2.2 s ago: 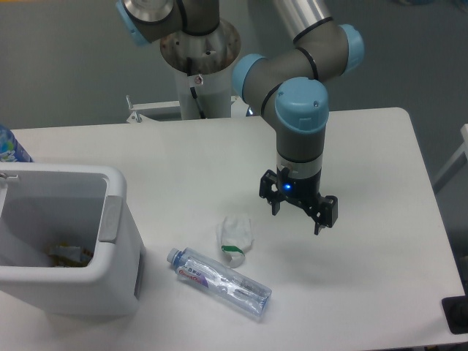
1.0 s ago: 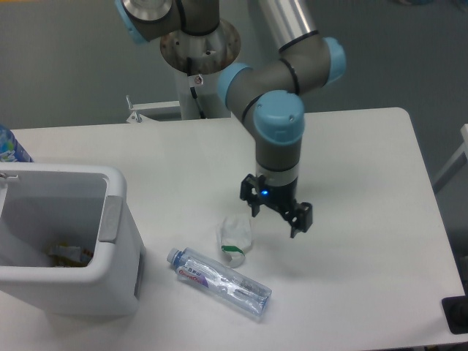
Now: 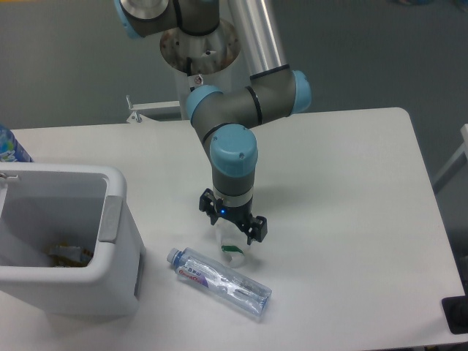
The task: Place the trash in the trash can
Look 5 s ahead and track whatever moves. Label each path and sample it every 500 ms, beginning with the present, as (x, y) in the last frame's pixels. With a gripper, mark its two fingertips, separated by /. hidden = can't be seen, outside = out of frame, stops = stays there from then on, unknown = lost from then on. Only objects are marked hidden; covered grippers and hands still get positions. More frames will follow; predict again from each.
white wrapper with green stripe: (235, 239) (236, 244) (241, 251) (259, 248) (279, 243) (274, 240) (226, 228) (155, 211) (88, 218) (73, 240) (73, 252)
gripper: (249, 240)/(216, 222) (240, 239)/(219, 227) (229, 235)/(229, 235) (246, 229)/(246, 229) (266, 229)/(266, 229) (267, 227)/(267, 227) (208, 214)/(208, 214) (134, 188)/(134, 188) (71, 184)/(62, 179) (84, 190)/(35, 159) (189, 235)/(136, 214)

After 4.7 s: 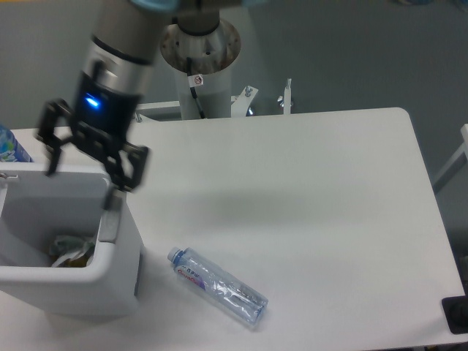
clear plastic bottle: (219, 286) (219, 286) (219, 286) (219, 286) (219, 286) (219, 286) (219, 284) (220, 282) (227, 281) (235, 282) (249, 285)
gripper: (95, 201)/(44, 171) (247, 256)/(197, 242) (300, 268)/(254, 270) (297, 289)/(257, 306) (290, 295)/(251, 317) (271, 295)/(234, 317) (265, 290)/(229, 312) (266, 293)/(233, 314) (261, 297)/(239, 311) (262, 300)/(241, 312) (270, 308)/(247, 317)

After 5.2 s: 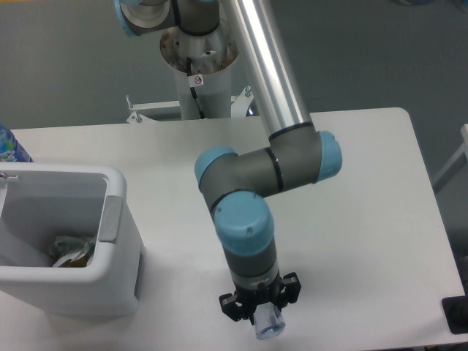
white wrapper with green stripe: (73, 252) (73, 252) (73, 252) (73, 252) (73, 252) hidden (73, 252) hidden (64, 255) stops
clear plastic bottle: (254, 287) (262, 288) (257, 284) (219, 275) (145, 246) (72, 228) (40, 235) (52, 232) (57, 231) stops
gripper: (277, 310)/(253, 318) (289, 319)/(262, 322) (281, 320)/(251, 319) (241, 309)/(207, 301) (140, 286)/(103, 271) (69, 263)/(33, 242) (24, 273)/outside (40, 280)/outside (69, 280)/(8, 240) (249, 270)/(189, 250) (331, 253)/(279, 241)

